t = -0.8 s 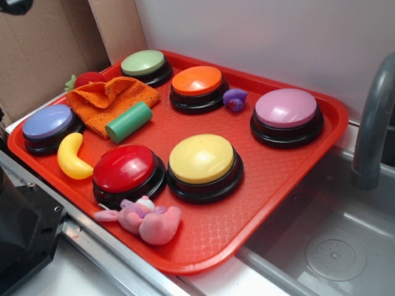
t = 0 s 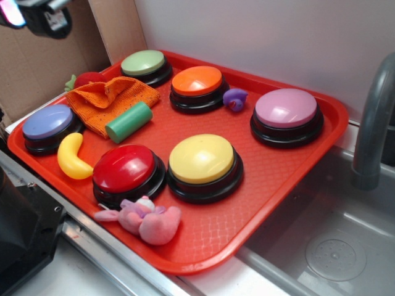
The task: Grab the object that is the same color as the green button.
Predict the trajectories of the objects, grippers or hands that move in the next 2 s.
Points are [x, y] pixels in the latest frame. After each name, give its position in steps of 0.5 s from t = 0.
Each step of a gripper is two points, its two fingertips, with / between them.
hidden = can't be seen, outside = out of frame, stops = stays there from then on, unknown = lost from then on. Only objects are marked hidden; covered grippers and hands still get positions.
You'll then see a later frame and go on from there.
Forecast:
robot's right gripper: [17, 17]/[52, 24] [67, 53]/[105, 60] [95, 89]/[132, 99] [109, 114]/[142, 122] [117, 116]/[141, 121]

